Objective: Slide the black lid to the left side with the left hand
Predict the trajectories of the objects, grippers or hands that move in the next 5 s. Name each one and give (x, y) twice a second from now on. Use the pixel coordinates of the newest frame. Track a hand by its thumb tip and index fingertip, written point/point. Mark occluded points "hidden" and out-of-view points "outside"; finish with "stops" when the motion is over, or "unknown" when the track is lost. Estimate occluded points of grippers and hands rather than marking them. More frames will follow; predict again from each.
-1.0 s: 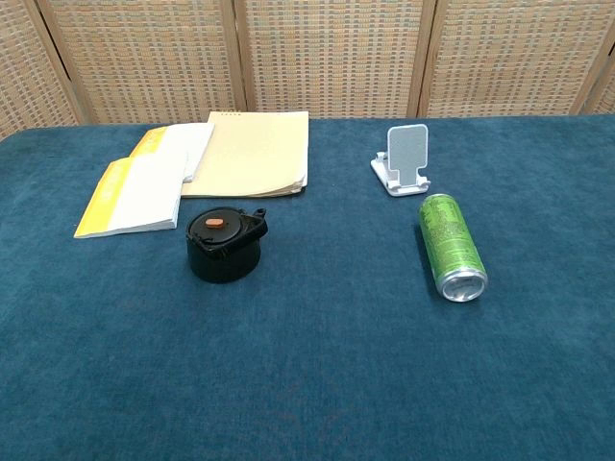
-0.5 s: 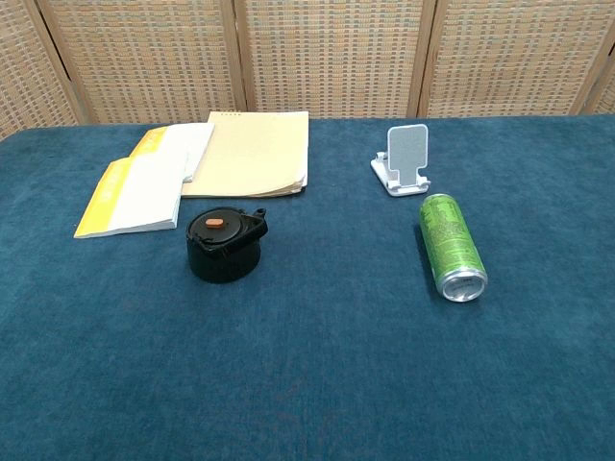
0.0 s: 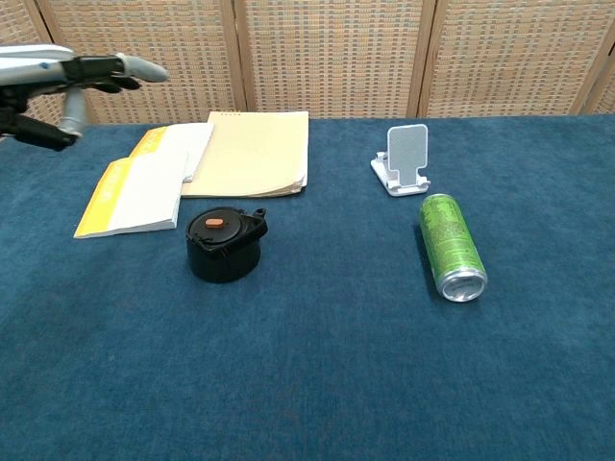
black teapot with orange lid knob: (225, 244) (225, 244) (221, 244) (195, 245) (151, 240) stops
five-fingered robot hand: (75, 91)/(165, 76) (196, 153)/(263, 162) (212, 199)/(267, 222) (172, 211)/(223, 241) (83, 198)/(153, 221) (40, 267)/(127, 212) (36, 291)/(121, 221) (43, 300)/(123, 233) (50, 308)/(127, 241) (52, 312)/(127, 248) (56, 316)/(127, 259)

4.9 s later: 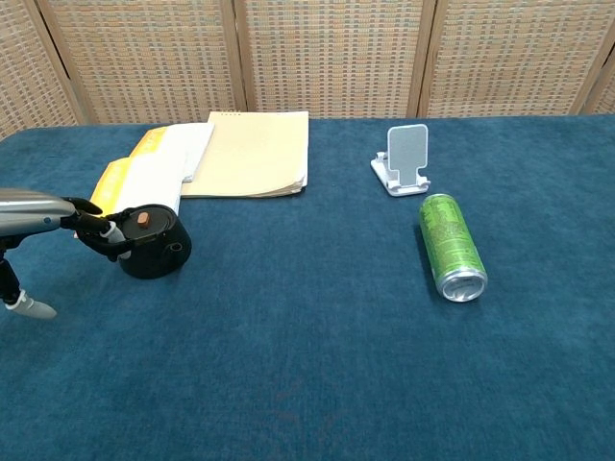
black teapot with orange lid knob: (147, 241) (145, 241) (140, 242) (122, 256) (84, 262) (50, 271) (45, 267) (41, 271) (31, 267) (28, 247) (36, 213)
five-fingered robot hand: (55, 314)/(127, 256) (58, 321)/(127, 265) (57, 319)/(100, 281) (50, 307)/(19, 258) (45, 287)/(4, 231) (49, 255)/(0, 206) (47, 192)/(0, 205) (30, 177)/(0, 205) (35, 168)/(0, 193) (46, 150)/(2, 171) (59, 124)/(6, 144)

